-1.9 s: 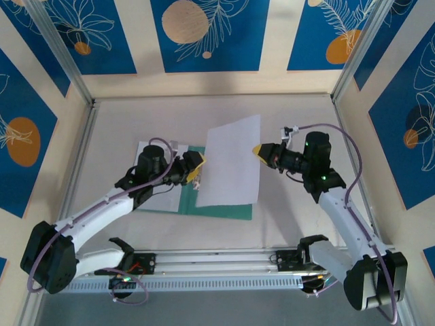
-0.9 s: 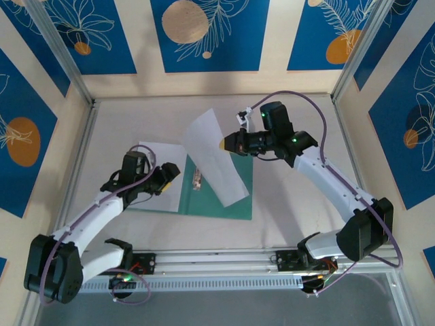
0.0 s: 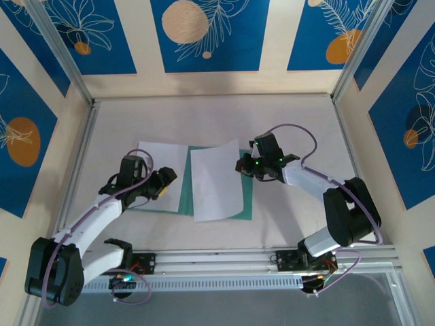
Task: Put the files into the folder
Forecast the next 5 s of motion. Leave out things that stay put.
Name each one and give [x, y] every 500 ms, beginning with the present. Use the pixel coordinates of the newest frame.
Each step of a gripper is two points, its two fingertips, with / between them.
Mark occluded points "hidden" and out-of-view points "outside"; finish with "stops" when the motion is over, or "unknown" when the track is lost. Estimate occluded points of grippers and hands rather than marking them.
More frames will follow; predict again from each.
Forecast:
robot's right gripper: [236, 168]/[237, 168] [243, 167]/[244, 167] [244, 169]/[245, 170] [243, 169]/[244, 170] [246, 170]/[246, 170] [244, 168]/[244, 169] [242, 168]/[243, 168] [242, 169]/[242, 170] [240, 169]/[246, 174] stops

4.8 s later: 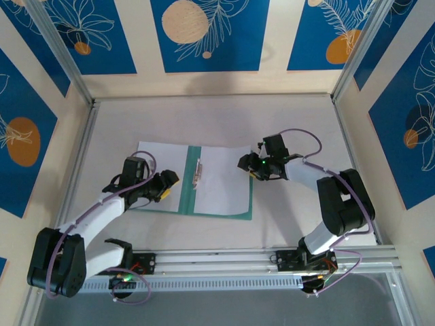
robot's left gripper: [170, 190]/[178, 180] [170, 190]/[179, 181] [171, 190]/[179, 181] [172, 179]/[183, 172] [215, 173]/[229, 172] [221, 180]/[235, 180] [219, 184]/[233, 184] [220, 186]/[233, 185] [218, 185]/[232, 184] [219, 181]/[232, 180] [185, 180]/[199, 176]
robot's right gripper: [239, 166]/[248, 171] [239, 167]/[248, 173] [239, 163]/[252, 171] [262, 145]/[277, 154] [265, 160]/[278, 168] [263, 160]/[276, 168] [262, 162]/[275, 170] [262, 163]/[275, 170] [252, 161]/[264, 168] [242, 170]/[254, 175] [233, 172]/[244, 178]

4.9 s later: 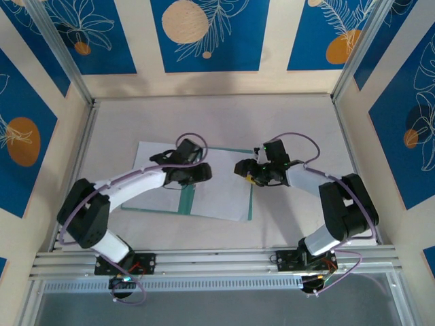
robot's left gripper: [194, 178]/[208, 174] [174, 182]/[187, 177] [174, 184]/[187, 178] [174, 184]/[187, 179] [175, 185]/[188, 179] [176, 184]/[189, 179] [176, 185]/[189, 179] [177, 184]/[190, 179] [166, 173]/[180, 168] [192, 153]/[207, 149] [199, 154]/[213, 151]
robot's right gripper: [235, 172]/[245, 177] [232, 172]/[243, 178] [231, 171]/[242, 177] [231, 170]/[242, 175] [230, 167]/[241, 173] [230, 166]/[241, 172] [230, 166]/[241, 171] [231, 160]/[243, 166] [235, 151]/[246, 157] [239, 149]/[248, 156] [241, 152]/[250, 158]

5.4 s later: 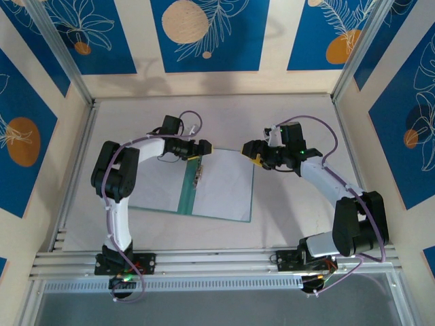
white paper sheet: [224, 184] [225, 186] [226, 187] [226, 187] [226, 187] [226, 187] [226, 187] [226, 187] [226, 187] [226, 187] [235, 181]
green folder with metal clip: [190, 181] [191, 181] [191, 182] [191, 182] [191, 182] [191, 182] [191, 182] [191, 182] [191, 182] [192, 182] [201, 179]
robot's left gripper: [201, 156]/[213, 152] [203, 159]/[214, 156] [204, 161]/[214, 158] [202, 156]/[214, 155] [204, 162]/[217, 162] [207, 163]/[218, 162] [208, 165]/[218, 164] [203, 170]/[215, 170] [155, 167]/[174, 162] [146, 197]/[163, 190] [157, 198]/[172, 192]

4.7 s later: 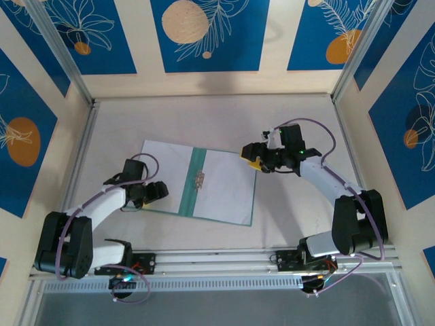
white paper sheet: [227, 186] [241, 177] [243, 174] stops
green folder with metal clip: [193, 181] [207, 178] [210, 177] stops
robot's left gripper: [150, 200]/[165, 193] [168, 201]/[183, 195] [173, 199]/[187, 193] [160, 196]/[174, 188] [160, 199]/[175, 192] stops
robot's right gripper: [240, 156]/[248, 163] [236, 155]/[247, 161] [223, 155]/[236, 158] [213, 169]/[227, 170] [209, 171]/[219, 171] [212, 171]/[218, 171] [212, 173]/[218, 173] [211, 171]/[217, 171] [213, 171]/[218, 171] stops

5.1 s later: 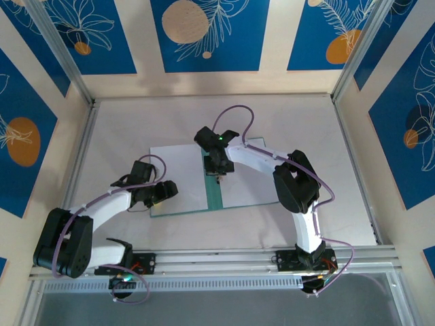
robot's right gripper: [217, 172]/[219, 172] [219, 175]/[220, 175] [225, 176]/[226, 176] [223, 175]/[224, 175] [215, 170]/[222, 169] [214, 170]/[219, 169] [216, 170]/[219, 170] [218, 170]/[220, 170] stops

